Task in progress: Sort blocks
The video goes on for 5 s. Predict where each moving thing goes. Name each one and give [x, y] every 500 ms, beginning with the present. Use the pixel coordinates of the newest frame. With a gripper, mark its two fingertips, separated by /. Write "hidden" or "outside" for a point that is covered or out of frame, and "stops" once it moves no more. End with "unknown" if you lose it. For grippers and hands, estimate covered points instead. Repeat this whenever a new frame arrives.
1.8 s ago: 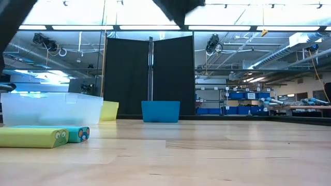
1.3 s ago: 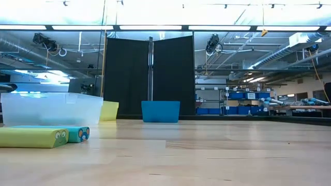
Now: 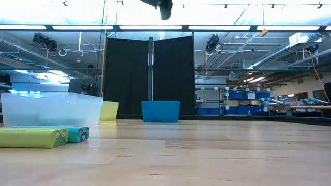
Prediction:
robot's left gripper: outside outside outside outside outside outside outside [95, 3]/outside stops
robot's right gripper: outside outside/[95, 17] [107, 45]/[112, 58] [72, 85]/[86, 94] [75, 93]/[90, 100] [77, 123]/[93, 125] [75, 127]/[92, 127] [72, 123]/[90, 124] [72, 119]/[90, 120] [67, 121]/[86, 122] [66, 123]/[87, 123]

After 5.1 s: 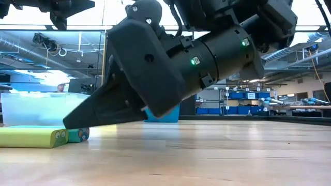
teal block with animal face: [50, 134] [50, 134] [50, 134] [50, 133] [47, 120] [43, 97] [53, 70] [62, 107] [63, 117] stops
robot's left gripper: [95, 3]/outside [95, 3]/outside [95, 4]/outside [95, 4]/outside [95, 5]/outside [95, 5]/outside outside outside outside [97, 14]/[94, 5] [85, 48]/[68, 31]
robot's right gripper: [65, 125]/[85, 124] [66, 138]/[85, 135] [68, 137]/[85, 134] [70, 136]/[83, 134] [71, 133]/[78, 131] [65, 104]/[73, 105] [60, 66]/[68, 69] [77, 73]/[87, 77] [87, 55]/[98, 62] [168, 46]/[174, 54] [189, 40]/[194, 48]

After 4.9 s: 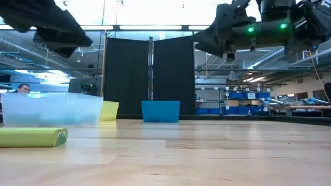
yellow-green block with face: [29, 137] [29, 137] [31, 137] [63, 105] [117, 50] [121, 52] [108, 78] hidden hidden hidden hidden
robot's left gripper: [92, 43]/[79, 29] [33, 121]/outside [32, 154]/outside [36, 146]/[18, 152] [138, 34]/[140, 32] [119, 53]/[124, 53] [105, 82]/[110, 82] [103, 86]/[109, 87] [109, 79]/[118, 78] [110, 25]/[111, 21] [99, 24]/[99, 24]
robot's right gripper: [189, 39]/[194, 47] [189, 41]/[194, 48] [189, 40]/[194, 47] [189, 40]/[194, 48] [189, 40]/[194, 47] [189, 39]/[194, 47] [189, 38]/[194, 46] [189, 37]/[194, 46] [191, 31]/[194, 41] [216, 7]/[215, 13] [250, 7]/[250, 7]

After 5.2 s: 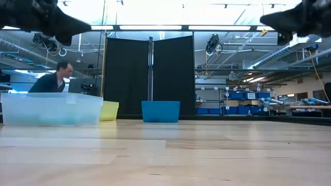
robot's left gripper: [92, 26]/[92, 26] [84, 35]/[84, 35] [84, 44]/[84, 44] [84, 41]/[84, 41] stops
robot's right gripper: [260, 17]/[260, 17] [270, 30]/[270, 30] [277, 32]/[277, 32] [293, 18]/[293, 18] [306, 20]/[300, 23] stops

